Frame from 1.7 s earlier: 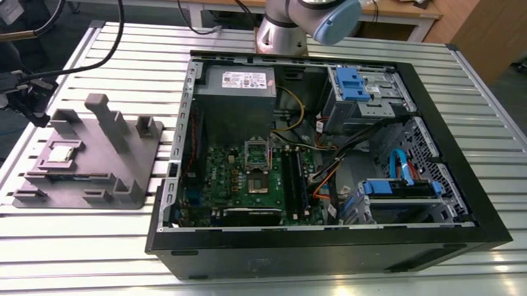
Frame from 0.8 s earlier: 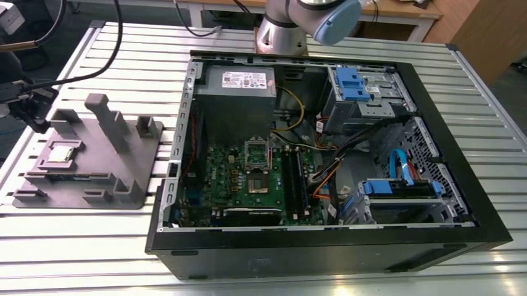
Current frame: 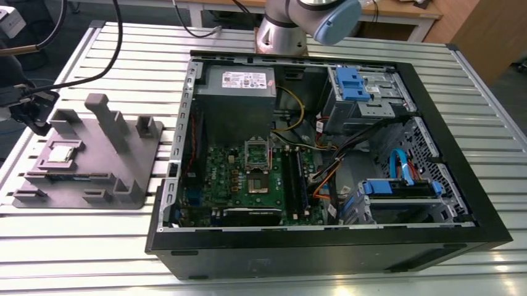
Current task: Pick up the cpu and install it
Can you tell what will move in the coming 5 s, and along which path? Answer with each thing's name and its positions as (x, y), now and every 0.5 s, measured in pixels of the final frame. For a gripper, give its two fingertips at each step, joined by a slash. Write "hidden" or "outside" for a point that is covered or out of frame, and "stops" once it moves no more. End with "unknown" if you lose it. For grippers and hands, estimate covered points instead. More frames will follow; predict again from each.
gripper: (48, 144)/(48, 144) (48, 144)/(48, 144) (48, 144)/(48, 144) (48, 144)/(48, 144) (48, 144)/(48, 144) (49, 147)/(49, 147) (50, 148)/(49, 148) (50, 148)/(50, 148) (51, 149)/(50, 149) (53, 151)/(52, 151) (55, 154)/(55, 154)

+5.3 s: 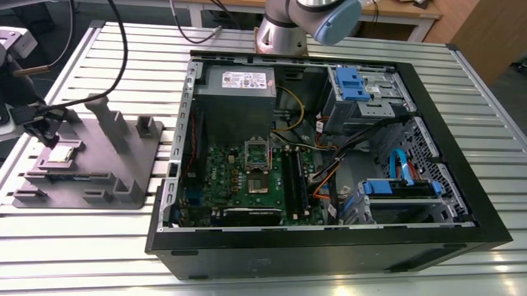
gripper: (57, 156)/(56, 156) (59, 158)/(59, 158) (61, 161)/(61, 161) (62, 161)/(61, 161) (61, 162)/(61, 162) (61, 162)/(61, 162) (62, 162)/(58, 162) (66, 162)/(52, 162) (71, 162)/(47, 161) (73, 163)/(49, 162) (74, 164)/(51, 163)

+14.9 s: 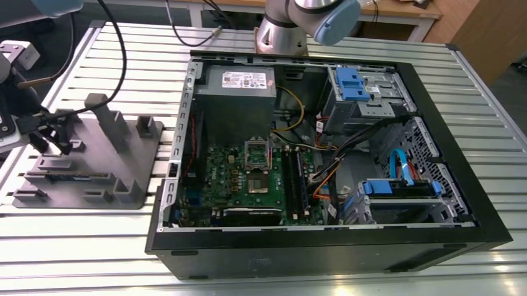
silver square CPU: (54, 148) (53, 147) (53, 146) (53, 146) (51, 145) (48, 142) (44, 138) (40, 134) (36, 131) (33, 127) (29, 123)
gripper: (70, 162)/(50, 161) (69, 161)/(49, 160) (69, 161)/(49, 160) (69, 161)/(48, 160) (67, 159)/(46, 158) (64, 156)/(43, 155) (61, 152)/(39, 151) (57, 148)/(35, 147) (54, 144)/(31, 143) (50, 140)/(27, 139) (46, 136)/(23, 135)

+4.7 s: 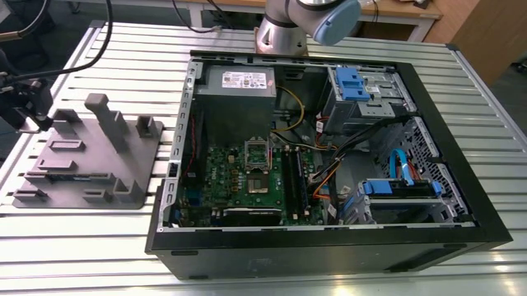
silver square CPU: (31, 125) (28, 121) (24, 118) (21, 114) (19, 112) (18, 111) (15, 108) (13, 107) (12, 106) (10, 104) (7, 101)
gripper: (49, 138)/(26, 138) (44, 134)/(21, 133) (41, 130)/(17, 129) (38, 127)/(14, 126) (38, 127)/(14, 126) (38, 127)/(13, 126) (35, 123)/(10, 123) (33, 121)/(8, 121) (33, 121)/(8, 120) (31, 119)/(6, 118) (28, 116)/(2, 115)

